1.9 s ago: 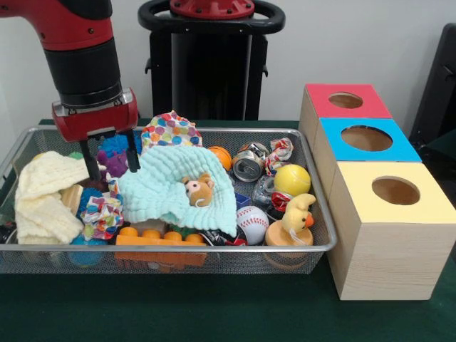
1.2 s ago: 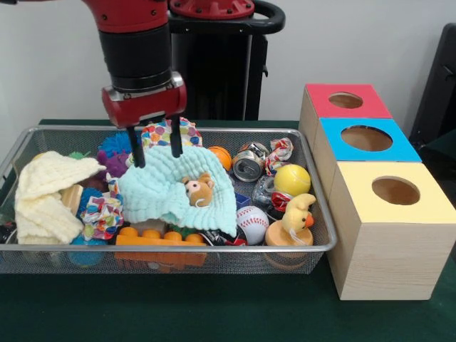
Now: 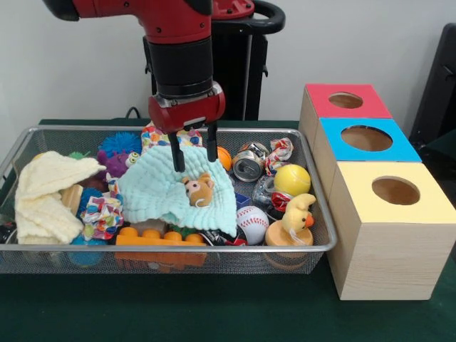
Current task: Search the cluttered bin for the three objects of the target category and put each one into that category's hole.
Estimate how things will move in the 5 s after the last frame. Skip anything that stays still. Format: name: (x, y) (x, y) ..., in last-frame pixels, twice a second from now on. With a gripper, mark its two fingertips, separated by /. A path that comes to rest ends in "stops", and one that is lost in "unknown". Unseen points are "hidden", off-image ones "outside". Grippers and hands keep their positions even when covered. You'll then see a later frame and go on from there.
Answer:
gripper: (209, 161)/(185, 170) (211, 162)/(188, 170) (225, 164)/(203, 172) (243, 167)/(222, 175) (240, 175)/(218, 182) (241, 176)/(220, 183) (261, 158)/(242, 166) (272, 148)/(254, 156) (275, 155)/(257, 163) (277, 157)/(260, 165) (277, 159)/(260, 167)

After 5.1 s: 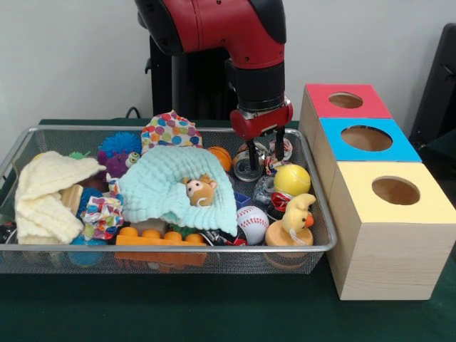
gripper: (277, 159)/(259, 167) (279, 159)/(261, 167) (283, 160)/(264, 168) (283, 162)/(264, 170) (283, 169)/(264, 177) (283, 171)/(264, 178) (282, 174)/(263, 182) (281, 181)/(262, 190) (281, 184)/(262, 192) (282, 184)/(262, 193) (276, 188)/(269, 191)

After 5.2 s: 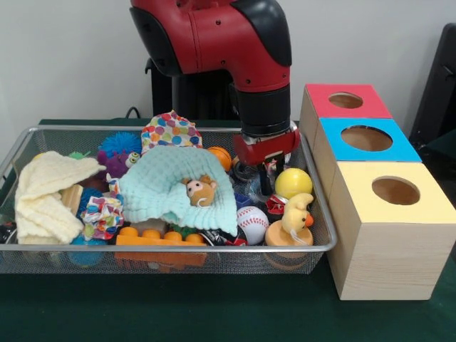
crushed clear plastic bottle: (260, 191) (256, 187) (253, 187) (252, 187) (252, 187) (249, 184) (247, 180) (244, 173) (240, 166) (239, 161) (242, 154)
yellow tennis ball: (294, 185) (294, 185) (294, 186) (294, 186) (294, 186) (293, 184) (261, 187) stops
gripper: (276, 190)/(271, 192) (272, 192)/(272, 192) (270, 191)/(270, 191) (269, 188)/(268, 189) (269, 188)/(268, 188) (265, 184)/(265, 184) (262, 179)/(262, 179) (259, 172)/(259, 172) (256, 164)/(256, 164) (256, 158)/(256, 158) (261, 150)/(261, 150)

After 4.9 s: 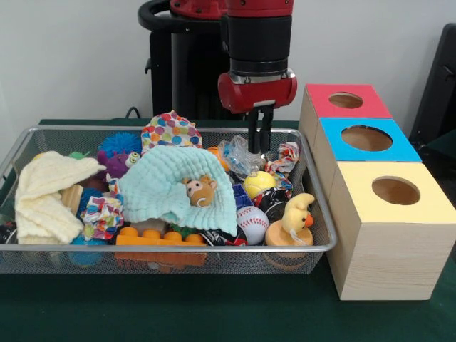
crushed clear plastic bottle: (241, 156) (249, 148) (259, 140) (266, 130) (273, 118) (284, 107) (296, 104) (304, 101) (313, 98) (323, 95) (338, 96)
gripper: (259, 152)/(259, 152) (269, 143)/(269, 143) (279, 134)/(279, 134) (284, 123)/(284, 123) (291, 111)/(291, 111) (302, 98)/(302, 98) (315, 96)/(315, 96) (324, 93)/(324, 93) (331, 90)/(331, 90) (341, 86)/(341, 86) (357, 86)/(357, 86)

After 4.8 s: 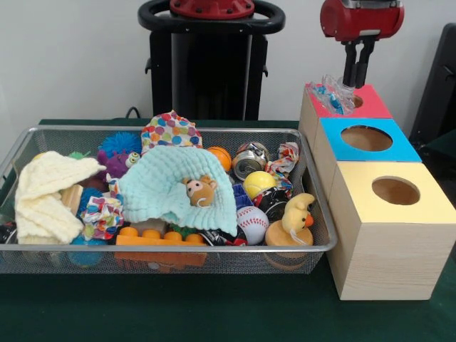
crushed clear plastic bottle: (333, 95) (344, 96) (347, 97) (342, 100) (341, 108) (340, 119) (341, 122) (342, 121) (343, 119) (345, 117) (347, 116)
gripper: (349, 86)/(349, 86) (364, 87)/(364, 87) (364, 88)/(364, 88) (358, 88)/(358, 88) (357, 99)/(357, 99) (353, 109)/(353, 109) (354, 112)/(354, 112) (358, 110)/(358, 110) (357, 109)/(357, 109) (359, 107)/(359, 107) (361, 105)/(361, 105)

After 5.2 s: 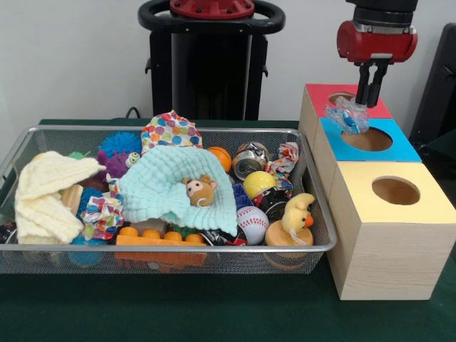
crushed clear plastic bottle: (348, 115) (352, 115) (358, 114) (356, 118) (356, 121) (356, 121) (356, 121) (359, 121) (361, 121) (362, 122) (363, 125)
gripper: (362, 105)/(362, 105) (365, 105)/(365, 105) (371, 103)/(371, 103) (372, 106)/(372, 106) (369, 111)/(369, 111) (369, 113)/(369, 113) (370, 112)/(370, 112) (372, 111)/(372, 111) (375, 111)/(375, 111) (376, 112)/(376, 112) (377, 116)/(377, 116)

